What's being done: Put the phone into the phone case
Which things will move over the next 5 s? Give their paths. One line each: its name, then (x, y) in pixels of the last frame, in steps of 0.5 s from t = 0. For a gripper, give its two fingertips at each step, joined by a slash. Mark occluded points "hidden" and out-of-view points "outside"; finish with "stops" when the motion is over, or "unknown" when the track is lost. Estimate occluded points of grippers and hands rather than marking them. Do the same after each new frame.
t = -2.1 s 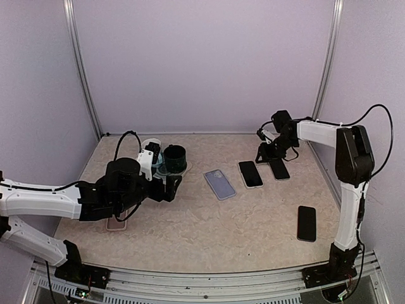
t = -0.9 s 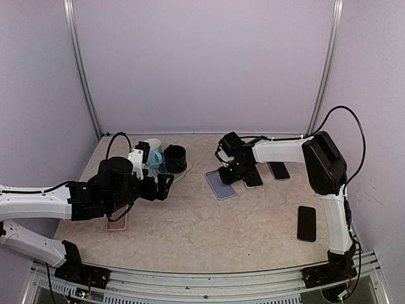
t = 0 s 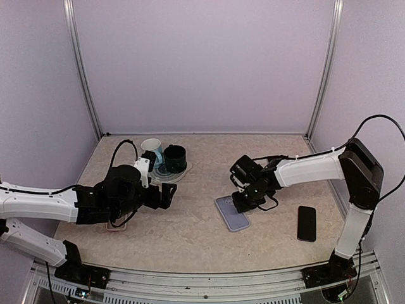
lavender phone case: (232, 213) (231, 214) (230, 215) (230, 215) (228, 215) (226, 214) hidden hidden (131, 187) stops
black phone: (307, 224) (307, 224) (307, 224) (306, 224) (281, 223) (234, 223) (155, 226) (144, 226) (151, 227) (171, 234) (185, 243)
robot's left gripper: (151, 180)/(176, 187) (154, 177)/(179, 185) (155, 177)/(179, 186) (159, 177)/(182, 188) (160, 178)/(183, 188) (160, 184)/(183, 195) (153, 192)/(172, 198) (137, 210)/(159, 210) (126, 226)/(145, 224) (174, 226)/(191, 230) (136, 179)/(156, 177)
robot's right gripper: (239, 208)/(240, 208) (269, 192)/(293, 193) (296, 211)/(320, 217) (296, 219)/(317, 225) (283, 222)/(304, 224) (278, 215)/(288, 215) (257, 202)/(269, 201) (228, 210)/(243, 206) (182, 214)/(197, 207) (206, 214)/(224, 206) (226, 202)/(245, 196)

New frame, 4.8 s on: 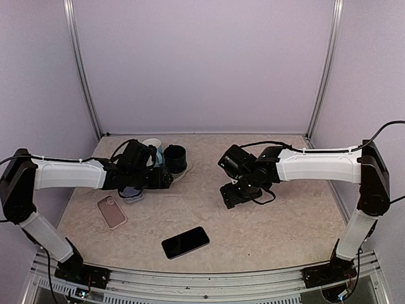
lavender phone case: (131, 187) (131, 187) (143, 203) (160, 222) (181, 230) (194, 231) (211, 221) (237, 219) (249, 225) stops
black phone: (185, 243) (185, 243) (185, 243) (187, 243) (189, 246) (191, 248) (191, 248) (191, 248) (191, 248) (192, 248) (199, 244)
robot's left gripper: (153, 181)/(173, 180) (134, 188)/(150, 187) (145, 195)/(145, 195) (163, 235)/(163, 235) (184, 245)/(185, 245) (184, 245)/(184, 245) (180, 234)/(184, 246) (164, 215)/(170, 220) (164, 235)/(168, 238) (171, 243)/(173, 245) (185, 245)/(188, 247)
robot's right gripper: (225, 202)/(244, 195) (227, 203)/(245, 196) (226, 202)/(245, 195) (226, 198)/(245, 189) (206, 188)/(219, 179) (179, 230)/(183, 219) (188, 219)/(188, 219) (246, 209)/(249, 209) (237, 214)/(243, 212) (207, 254)/(208, 254) (203, 222)/(205, 221)

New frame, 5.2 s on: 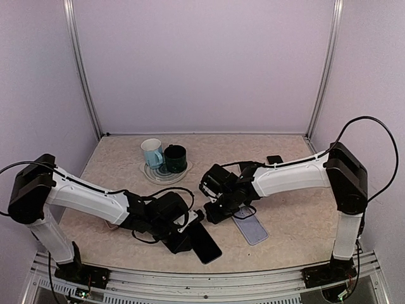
black phone: (202, 243) (202, 243) (201, 243) (208, 241) (227, 244) (229, 247) (224, 242) (225, 219) (248, 220) (251, 223) (251, 225)
robot's left gripper: (188, 246)/(191, 248) (146, 186)/(169, 190) (141, 191)/(164, 197) (143, 189)/(166, 195) (145, 196)/(169, 202) (142, 196)/(167, 203) (144, 195)/(168, 203) (157, 189)/(180, 197) (164, 190)/(186, 199) (165, 194)/(187, 203) (165, 194)/(187, 203)
robot's right gripper: (208, 219)/(215, 216) (190, 234)/(214, 222) (185, 249)/(209, 234) (202, 253)/(221, 239) (228, 257)/(244, 243) (225, 258)/(242, 241) (223, 252)/(236, 238) (215, 231)/(229, 219) (245, 224)/(260, 214) (244, 229)/(260, 220) (243, 231)/(260, 223)

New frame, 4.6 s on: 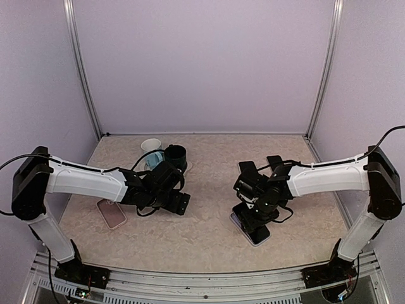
lavender phone case: (250, 227) (250, 227) (251, 227) (247, 226) (241, 223) (230, 211) (227, 205) (219, 208) stops
black phone: (251, 224) (251, 225) (251, 226) (248, 225) (241, 222) (231, 210) (227, 205) (219, 207) (219, 211) stops
robot's left gripper: (165, 194)/(187, 203) (165, 194)/(187, 203) (165, 194)/(187, 204) (166, 195)/(188, 204) (186, 190)/(208, 197) (207, 197)/(221, 196) (218, 194)/(221, 193) (214, 196)/(216, 198) (217, 201)/(218, 204) (217, 202)/(218, 206) (207, 198)/(212, 212)
robot's right gripper: (244, 229)/(260, 220) (243, 231)/(260, 223) (245, 240)/(267, 228) (246, 239)/(264, 229) (238, 235)/(255, 225) (222, 224)/(238, 214) (220, 220)/(235, 210) (227, 215)/(243, 200) (224, 200)/(227, 184) (222, 202)/(222, 200) (223, 203)/(222, 199)

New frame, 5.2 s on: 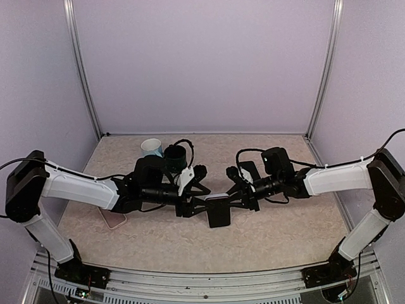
lavender phone case: (218, 210) (218, 209) (219, 209) (221, 192) (223, 175) (224, 159) (231, 149) (238, 142) (240, 151) (240, 159) (238, 168)
black phone: (218, 211) (219, 211) (219, 210) (221, 193) (223, 176) (225, 160) (232, 150) (239, 143) (241, 153) (241, 160) (239, 169)
robot's left gripper: (209, 193)/(213, 206) (216, 199)/(216, 200) (215, 198)/(216, 200) (204, 196)/(209, 212) (221, 189)/(222, 192) (219, 173)/(225, 194) (230, 166)/(231, 170) (234, 169)/(234, 172) (224, 161)/(232, 188) (234, 162)/(238, 179) (237, 174)/(238, 178)
robot's right gripper: (223, 203)/(223, 199) (224, 204)/(224, 200) (226, 211)/(226, 205) (228, 201)/(228, 199) (230, 173)/(230, 171) (233, 161)/(233, 158) (241, 153)/(240, 150) (248, 147)/(247, 144) (251, 155)/(251, 151) (247, 162)/(247, 159) (247, 173)/(243, 153)

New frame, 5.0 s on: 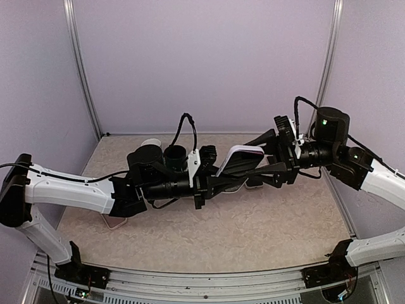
lavender phone case: (238, 168) (234, 175) (232, 177) (231, 176) (231, 170) (230, 172) (231, 172) (230, 170) (231, 157) (221, 167) (223, 170)
black phone: (239, 170) (235, 176) (233, 179) (232, 177) (231, 172) (230, 173) (231, 173) (230, 171) (231, 157) (221, 167) (223, 170)
robot's left gripper: (236, 176)/(237, 180) (230, 183)/(231, 187) (230, 183)/(231, 187) (230, 182)/(231, 186) (231, 180)/(232, 183) (231, 180)/(232, 184) (231, 181)/(232, 184) (231, 178)/(231, 182) (209, 155)/(227, 174) (173, 151)/(199, 162) (160, 155)/(185, 164)
robot's right gripper: (247, 175)/(243, 149) (245, 176)/(239, 148) (242, 172)/(238, 154) (238, 176)/(235, 162) (238, 172)/(235, 152) (240, 160)/(239, 158) (238, 166)/(236, 154) (234, 169)/(234, 167) (236, 153)/(237, 151) (224, 161)/(225, 162) (225, 168)/(227, 169)

